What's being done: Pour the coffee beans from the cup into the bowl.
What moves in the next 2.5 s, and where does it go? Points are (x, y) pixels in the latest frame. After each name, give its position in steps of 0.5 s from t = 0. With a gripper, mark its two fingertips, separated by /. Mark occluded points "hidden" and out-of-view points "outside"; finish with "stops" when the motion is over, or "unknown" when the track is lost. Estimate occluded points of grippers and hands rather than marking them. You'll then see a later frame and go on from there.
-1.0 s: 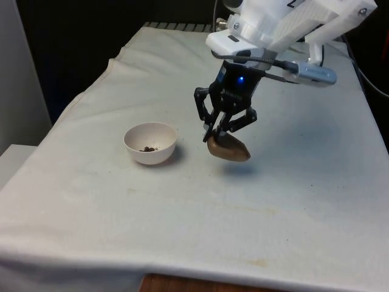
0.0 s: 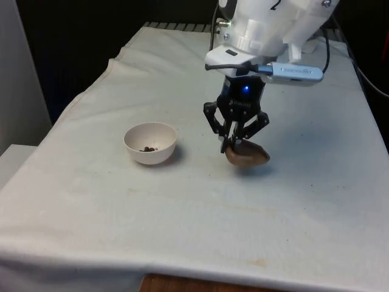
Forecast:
brown wooden cup: (247, 153) (251, 157) (255, 161) (257, 163) stops
black robot gripper: (222, 151)/(231, 153) (227, 156)/(235, 157) (231, 161)/(240, 162) (231, 159)/(246, 160) (223, 148)/(253, 149) (216, 136)/(261, 137)

